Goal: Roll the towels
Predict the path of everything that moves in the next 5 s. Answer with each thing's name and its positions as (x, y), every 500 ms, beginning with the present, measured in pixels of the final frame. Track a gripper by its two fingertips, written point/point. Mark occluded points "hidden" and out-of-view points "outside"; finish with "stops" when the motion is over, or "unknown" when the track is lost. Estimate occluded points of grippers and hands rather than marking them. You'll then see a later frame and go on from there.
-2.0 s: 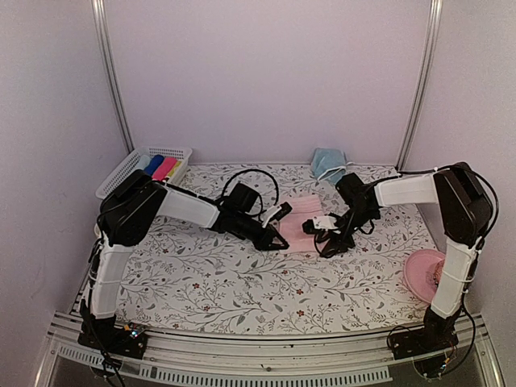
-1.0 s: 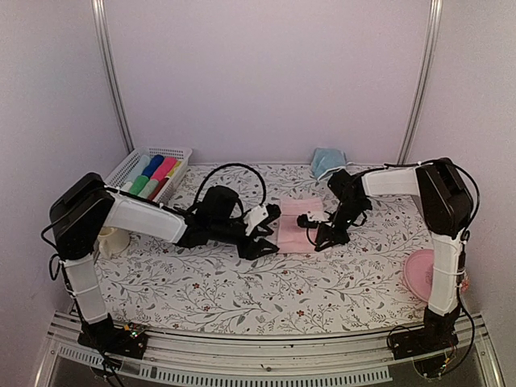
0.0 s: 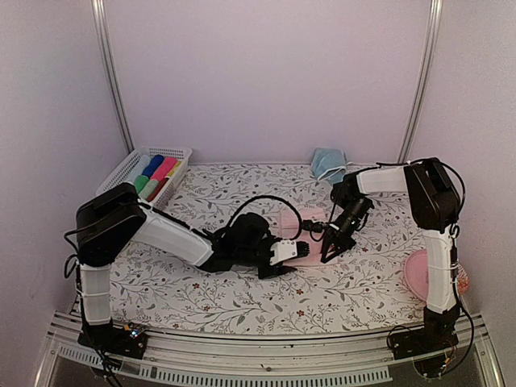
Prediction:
pink towel: (306, 239) (306, 239) (306, 239) (308, 235) (306, 233) (306, 233) (305, 232) (304, 231) (304, 228) stops
robot's left gripper: (294, 254)/(295, 270) (296, 260)/(296, 269) (296, 265)/(296, 267) (295, 256)/(295, 257) (292, 254)/(293, 255) (293, 254)/(294, 255) (292, 252)/(295, 257) (289, 248)/(293, 256) (279, 244)/(286, 254) (272, 245)/(279, 257) (277, 242)/(282, 263)
robot's right gripper: (323, 262)/(323, 261) (323, 262)/(323, 261) (329, 263)/(324, 255) (332, 260)/(325, 245) (325, 267)/(317, 251) (322, 268)/(316, 252) (321, 266)/(315, 251) (319, 263)/(314, 248) (321, 259)/(317, 243) (319, 251)/(317, 240) (317, 246)/(316, 243)

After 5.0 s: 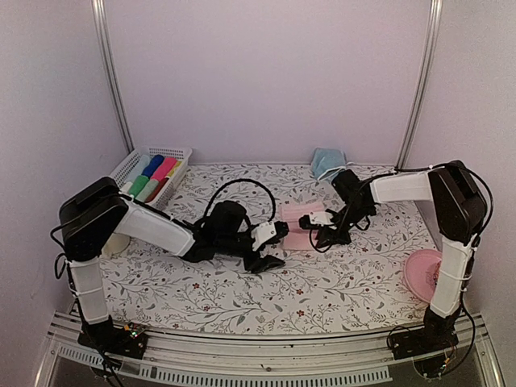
pink towel: (304, 227) (305, 239) (305, 242) (306, 243) (309, 243) (310, 240) (307, 240) (306, 240) (303, 240) (301, 240) (304, 246)
robot's left gripper: (279, 243)/(284, 264) (293, 243)/(296, 267) (297, 249)/(298, 270) (297, 260)/(297, 265) (295, 262)/(296, 264) (293, 256)/(294, 258) (291, 256)/(292, 257) (291, 256)/(292, 257) (289, 254)/(291, 258) (269, 250)/(273, 263) (288, 252)/(291, 276)
robot's right gripper: (317, 247)/(316, 244) (320, 258)/(319, 256) (321, 261)/(320, 259) (322, 262)/(320, 259) (326, 263)/(321, 252) (331, 256)/(324, 238) (327, 264)/(318, 246) (326, 266)/(318, 249) (319, 262)/(316, 254) (316, 258)/(314, 254) (317, 263)/(316, 261)

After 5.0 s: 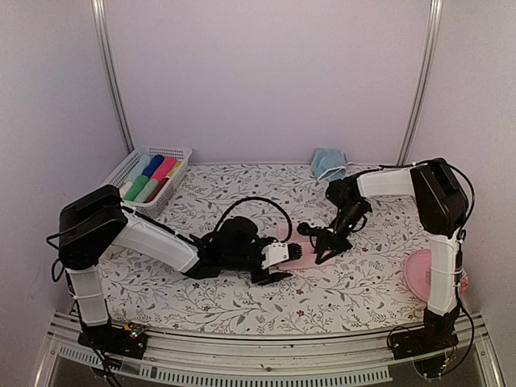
robot's left gripper: (288, 252)/(291, 275) (292, 256)/(294, 277) (293, 258)/(295, 271) (295, 261)/(296, 266) (295, 256)/(296, 260) (295, 255)/(296, 259) (295, 255)/(297, 259) (287, 250)/(292, 263) (276, 245)/(282, 265) (290, 249)/(293, 272) (296, 258)/(298, 279)
robot's right gripper: (317, 263)/(316, 261) (319, 265)/(317, 262) (320, 265)/(318, 263) (325, 265)/(320, 256) (330, 256)/(324, 240) (325, 258)/(319, 243) (325, 260)/(319, 248) (322, 257)/(320, 251) (319, 256)/(317, 251) (320, 263)/(317, 259) (321, 266)/(319, 262)

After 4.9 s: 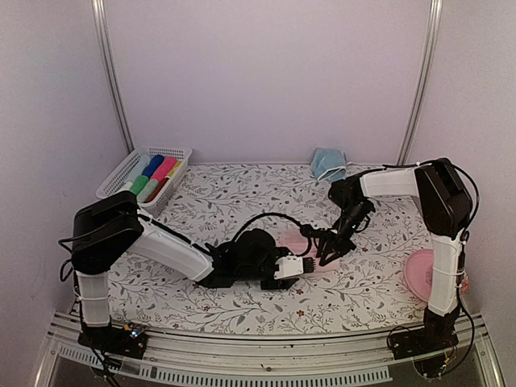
robot's left gripper: (296, 258)/(297, 279) (298, 261)/(299, 278) (298, 261)/(299, 271) (298, 258)/(299, 267) (298, 251)/(300, 259) (296, 251)/(298, 258) (293, 249)/(297, 260) (271, 236)/(279, 256) (291, 249)/(295, 273) (294, 251)/(297, 274) (292, 254)/(294, 277)
robot's right gripper: (321, 266)/(319, 262) (321, 266)/(319, 262) (322, 266)/(318, 262) (334, 261)/(327, 246) (334, 259)/(326, 242) (328, 261)/(321, 244) (322, 257)/(319, 249) (319, 257)/(317, 252) (321, 262)/(319, 259) stops

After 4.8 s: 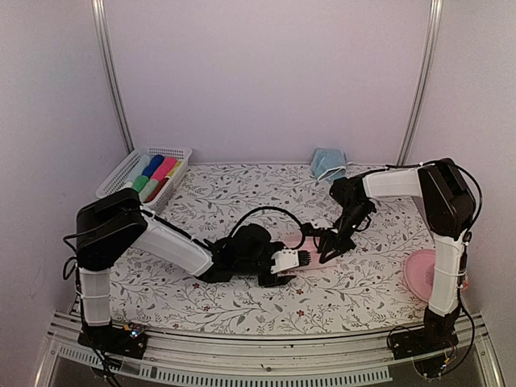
robot's left gripper: (292, 255)/(295, 277) (295, 252)/(297, 276) (297, 257)/(299, 277) (296, 256)/(298, 268) (297, 253)/(299, 263) (298, 249)/(301, 258) (298, 247)/(301, 256) (290, 243)/(295, 258) (278, 228)/(286, 248) (295, 244)/(298, 267) (302, 241)/(304, 262)
robot's right gripper: (322, 263)/(320, 259) (322, 262)/(320, 259) (322, 262)/(320, 259) (323, 264)/(320, 258) (332, 261)/(326, 245) (331, 256)/(324, 236) (323, 261)/(316, 242) (319, 252)/(318, 248) (321, 251)/(320, 247) stops

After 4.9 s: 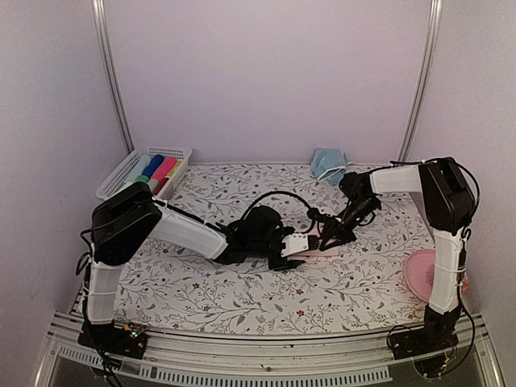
pink towel: (313, 245) (314, 246) (322, 240) (327, 230) (328, 221) (324, 221) (323, 223) (322, 224) (319, 226) (316, 227) (314, 227)
robot's left gripper: (302, 241)/(304, 262) (301, 238)/(304, 258) (305, 237)/(308, 249) (311, 232)/(319, 240) (313, 230)/(325, 234) (312, 229)/(323, 229) (312, 229)/(323, 228) (307, 230)/(321, 228) (294, 230)/(310, 230) (288, 223)/(304, 223) (293, 214)/(309, 213)
robot's right gripper: (322, 250)/(321, 247) (323, 251)/(321, 246) (336, 244)/(332, 230) (361, 209)/(366, 191) (351, 211)/(358, 202) (342, 208)/(345, 203) (329, 214)/(332, 211) (327, 219)/(329, 217) (323, 221)/(325, 219) stops

